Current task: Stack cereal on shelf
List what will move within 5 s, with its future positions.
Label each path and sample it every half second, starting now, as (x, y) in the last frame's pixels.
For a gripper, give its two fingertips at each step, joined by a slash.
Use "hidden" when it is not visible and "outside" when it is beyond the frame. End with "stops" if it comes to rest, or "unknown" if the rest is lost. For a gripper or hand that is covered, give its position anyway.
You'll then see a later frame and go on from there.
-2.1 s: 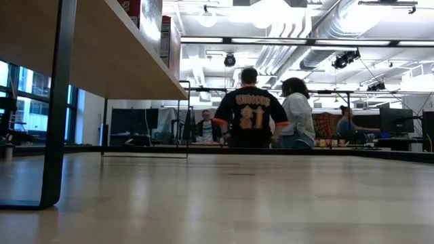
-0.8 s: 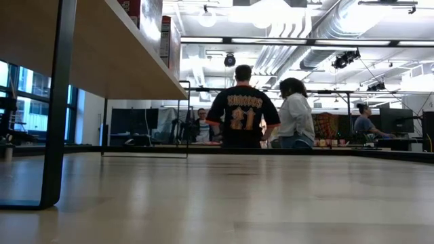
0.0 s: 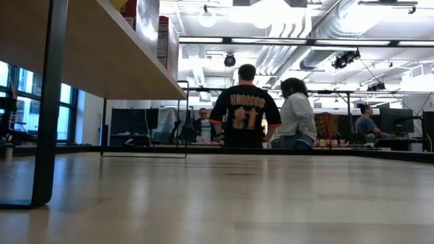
yellow cereal box: (118, 2) (108, 1) (117, 2) (125, 4) (125, 4) (113, 3) (107, 1) hidden hidden hidden hidden

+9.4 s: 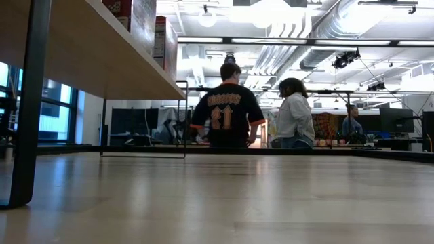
robot's left gripper: outside outside outside (101, 17)/(101, 17) (108, 46)/(108, 46) stops
robot's right gripper: outside outside outside outside outside outside outside outside (321, 22)/(321, 22) (313, 56)/(313, 56) (335, 56)/(335, 56)

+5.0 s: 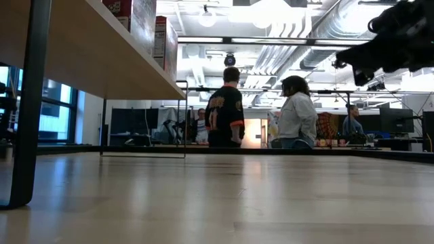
robot's right gripper: (335, 56)/(335, 56) (341, 64)/(341, 64) (341, 72)/(341, 72) (342, 65)/(342, 65) (343, 58)/(343, 58) stops

